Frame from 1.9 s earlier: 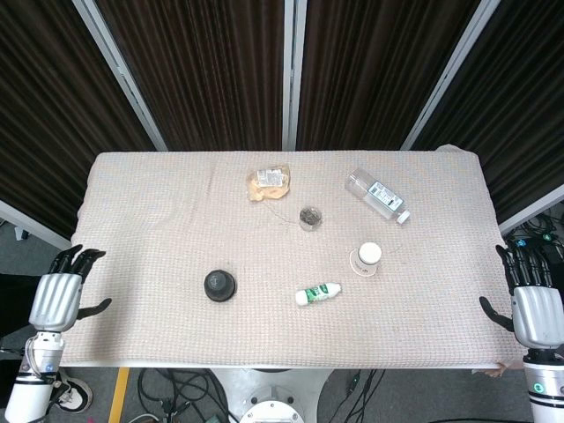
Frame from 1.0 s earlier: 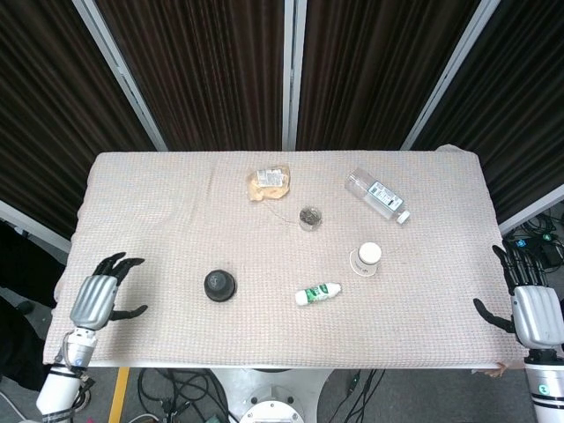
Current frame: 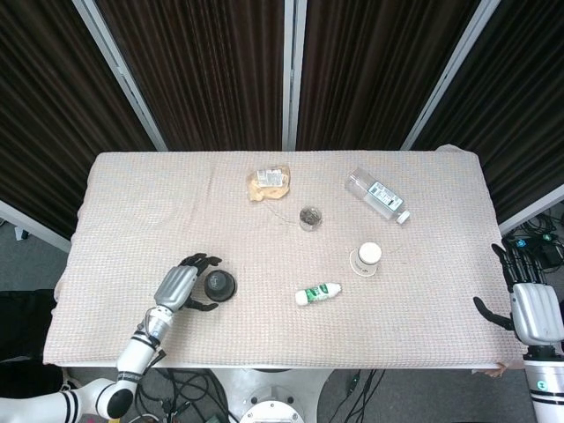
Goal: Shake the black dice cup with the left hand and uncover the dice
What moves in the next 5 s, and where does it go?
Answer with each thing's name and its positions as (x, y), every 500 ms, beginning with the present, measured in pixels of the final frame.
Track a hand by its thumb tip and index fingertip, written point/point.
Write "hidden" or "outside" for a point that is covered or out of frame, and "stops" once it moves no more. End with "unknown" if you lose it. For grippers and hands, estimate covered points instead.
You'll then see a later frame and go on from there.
black dice cup cover: (219, 284) (219, 284) (219, 284) (219, 284) (219, 284) (216, 268) (235, 278) (222, 256) (227, 263) (259, 286) (246, 275)
black dice cup base with dice: (220, 286) (220, 286) (220, 286) (220, 286) (220, 286) (217, 271) (237, 281) (223, 259) (228, 265) (262, 289) (247, 278)
left robot hand: (217, 305)/(221, 260) (219, 308)/(225, 264) (219, 307)/(225, 263) (223, 306)/(228, 263) (225, 304)/(229, 263) (222, 289)/(226, 252) (238, 300)/(247, 264) (224, 277)/(232, 242) (228, 284)/(237, 247) (261, 309)/(272, 270) (245, 298)/(258, 259)

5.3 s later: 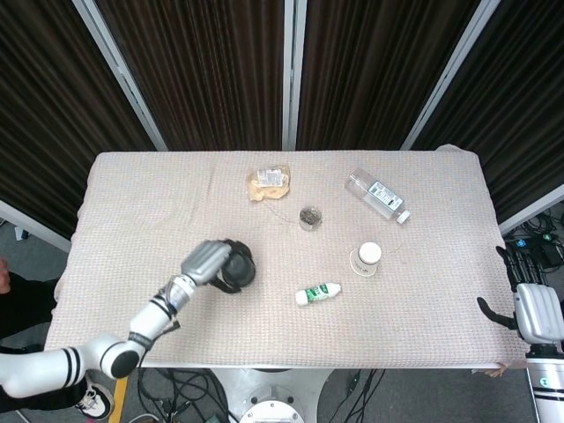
black dice cup cover: (238, 269) (221, 241) (202, 210) (213, 212) (214, 219) (217, 246) (229, 267) (197, 238) (207, 247) (211, 264) (198, 265)
black dice cup base with dice: (239, 271) (222, 245) (204, 212) (215, 215) (216, 222) (216, 249) (230, 269) (198, 240) (208, 249) (213, 266) (201, 267)
left robot hand: (236, 291)/(249, 253) (220, 264)/(231, 226) (208, 231)/(211, 193) (219, 235)/(223, 196) (218, 242)/(225, 203) (212, 269)/(227, 232) (228, 288)/(243, 251) (200, 259)/(207, 222) (210, 268)/(218, 231) (215, 284)/(222, 249) (203, 284)/(208, 250)

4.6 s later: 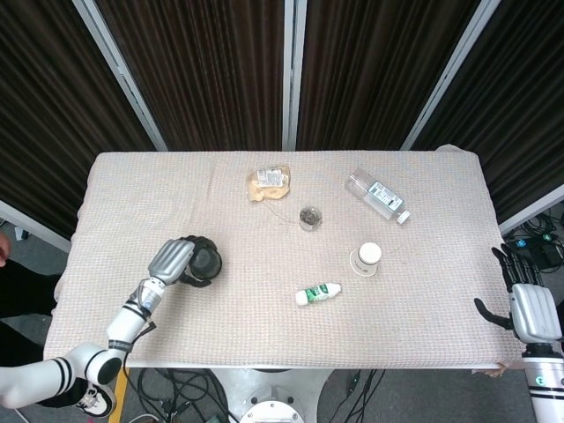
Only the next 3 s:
black dice cup cover: (204, 262) (196, 266) (196, 266) (197, 266) (191, 253) (179, 246) (175, 244)
left robot hand: (210, 282)/(215, 247) (202, 285)/(206, 250) (199, 285)/(207, 243) (197, 283)/(209, 243) (190, 269)/(203, 232) (177, 262)/(188, 221) (171, 260)/(176, 215)

